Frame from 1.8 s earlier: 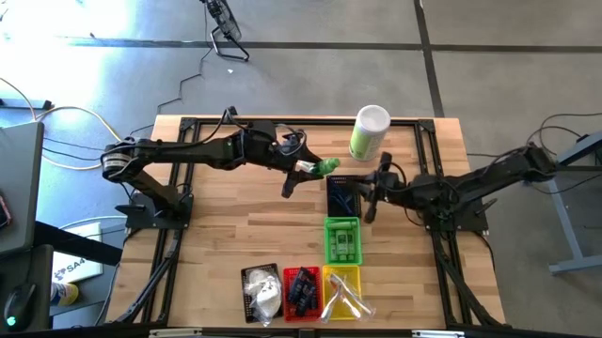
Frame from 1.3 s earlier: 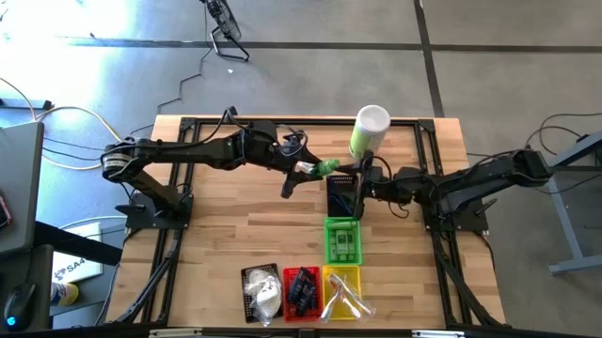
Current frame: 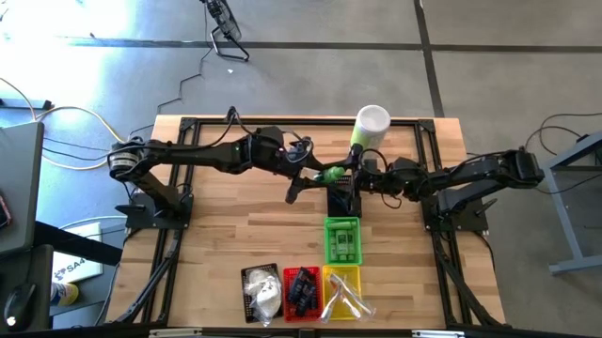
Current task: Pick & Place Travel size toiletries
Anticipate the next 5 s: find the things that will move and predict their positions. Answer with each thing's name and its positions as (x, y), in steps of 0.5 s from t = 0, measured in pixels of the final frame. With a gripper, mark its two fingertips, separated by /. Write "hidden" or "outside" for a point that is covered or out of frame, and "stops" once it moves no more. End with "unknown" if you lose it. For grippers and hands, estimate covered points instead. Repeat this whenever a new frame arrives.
small green bottle: (329, 175) (330, 175) (330, 175) (331, 178) (336, 198) (345, 228) (348, 239) (345, 240) stops
robot's left gripper: (330, 172)/(328, 184) (330, 171)/(328, 184) (330, 171)/(328, 184) (328, 164)/(325, 182) (311, 158)/(310, 177) (307, 163)/(306, 180) (307, 163)/(306, 180) (306, 163)/(305, 181) (305, 164)/(304, 182) (302, 167)/(300, 185) (286, 148)/(290, 165)
robot's right gripper: (323, 182)/(324, 166) (323, 180)/(323, 169) (323, 179)/(323, 168) (322, 180)/(323, 169) (328, 203)/(327, 193) (341, 239)/(340, 231) (342, 249)/(343, 241) (341, 246)/(344, 234) (335, 240)/(336, 225) (336, 212)/(337, 206) (338, 198)/(338, 195)

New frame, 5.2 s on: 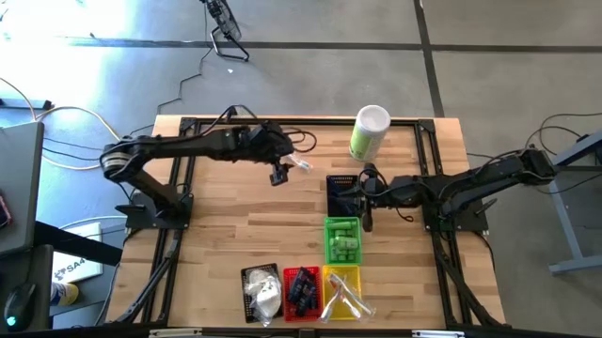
plastic-wrapped toothbrush: (293, 159) (293, 159) (293, 159) (293, 159) (290, 161) (289, 170) (290, 176) (290, 177) (290, 178) (290, 180) (289, 174)
robot's left gripper: (289, 148)/(293, 164) (287, 147)/(290, 160) (287, 136)/(295, 146) (284, 139)/(294, 148) (284, 147)/(295, 155) (284, 162)/(294, 171) (298, 150)/(304, 164) (290, 166)/(290, 181) (290, 173)/(289, 187) (289, 177)/(288, 185) (289, 180)/(289, 182)
robot's right gripper: (338, 198)/(338, 196) (339, 199)/(339, 197) (340, 200)/(340, 197) (340, 200)/(340, 197) (339, 200)/(339, 197) (339, 200)/(339, 197) (339, 202)/(339, 199) (341, 214)/(341, 212) stops

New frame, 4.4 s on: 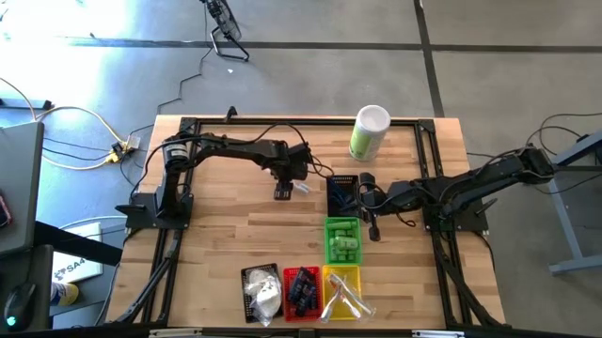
robot's left gripper: (289, 176)/(289, 185) (289, 180)/(289, 182) (288, 176)/(288, 178) (292, 162)/(292, 163) (306, 176)/(306, 178) (301, 177)/(301, 178) (285, 179)/(285, 180) (286, 180)/(286, 181) (295, 179)/(295, 180) (300, 182)/(299, 183) (301, 181)/(300, 183)
robot's right gripper: (341, 212)/(341, 211) (341, 212)/(341, 211) (342, 213)/(341, 211) (346, 215)/(346, 213) (347, 215)/(347, 213) (343, 203)/(343, 201) (322, 188)/(323, 186) (303, 189)/(304, 184) (290, 190)/(294, 178) (291, 189)/(293, 179) (292, 186)/(292, 183)

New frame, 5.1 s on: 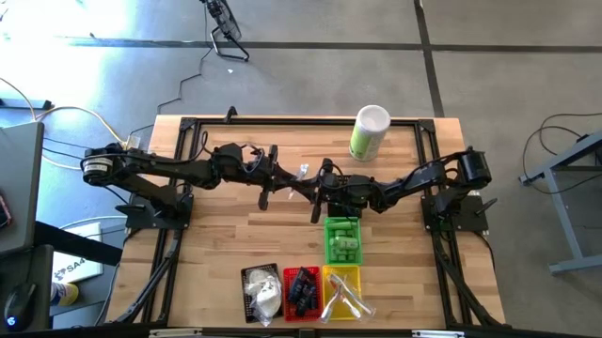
plastic-wrapped toothbrush: (298, 182) (308, 186) (318, 190) (327, 207) (335, 239) (340, 260) (344, 273) (342, 278) (338, 281) stops
robot's left gripper: (301, 181)/(300, 182) (301, 179)/(300, 184) (297, 174)/(296, 184) (290, 175)/(288, 185) (290, 175)/(288, 186) (290, 170)/(289, 181) (290, 169)/(289, 180) (289, 164)/(290, 174) stops
robot's right gripper: (292, 185)/(292, 184) (293, 187)/(293, 186) (303, 185)/(304, 185) (326, 210)/(326, 209) (336, 249)/(336, 248) (342, 284)/(342, 284) (349, 291)/(350, 291) (345, 293)/(345, 293) (343, 298)/(345, 295) (350, 312)/(353, 307) (345, 293)/(345, 293)

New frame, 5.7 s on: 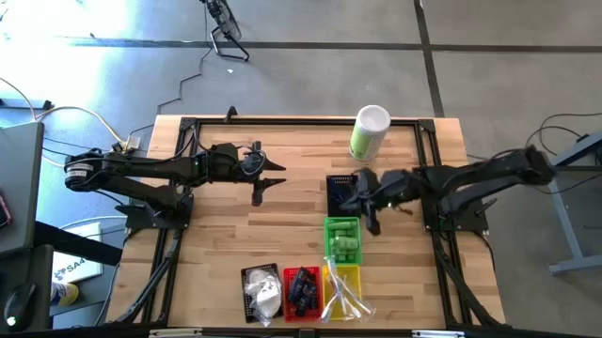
robot's left gripper: (286, 169)/(286, 179) (266, 162)/(267, 173) (234, 164)/(234, 175) (218, 165)/(218, 176) (199, 156)/(200, 167) (224, 164)/(226, 174) (234, 171)/(236, 181) (237, 175)/(238, 184) stops
robot's right gripper: (341, 210)/(341, 210) (345, 190)/(345, 190) (346, 187)/(346, 186) (346, 186)/(346, 186) (346, 187)/(346, 187) (346, 187)/(346, 187) (346, 188)/(346, 188) (346, 188)/(346, 188) (353, 186)/(353, 186) (373, 176)/(373, 176) (390, 174)/(390, 174)

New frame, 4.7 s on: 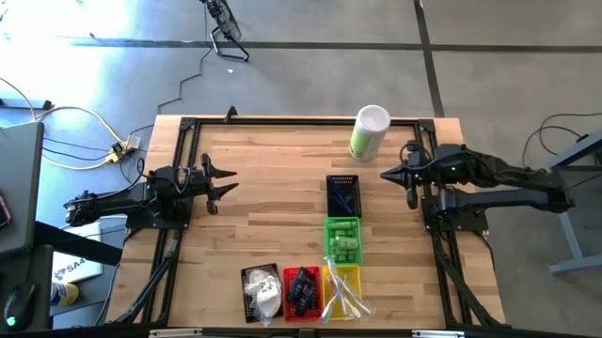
robot's right gripper: (381, 175)/(381, 175) (396, 173)/(396, 173) (408, 167)/(408, 167) (411, 158)/(411, 158) (389, 169)/(389, 169) (380, 180)/(380, 180) (378, 190)/(378, 190) stops

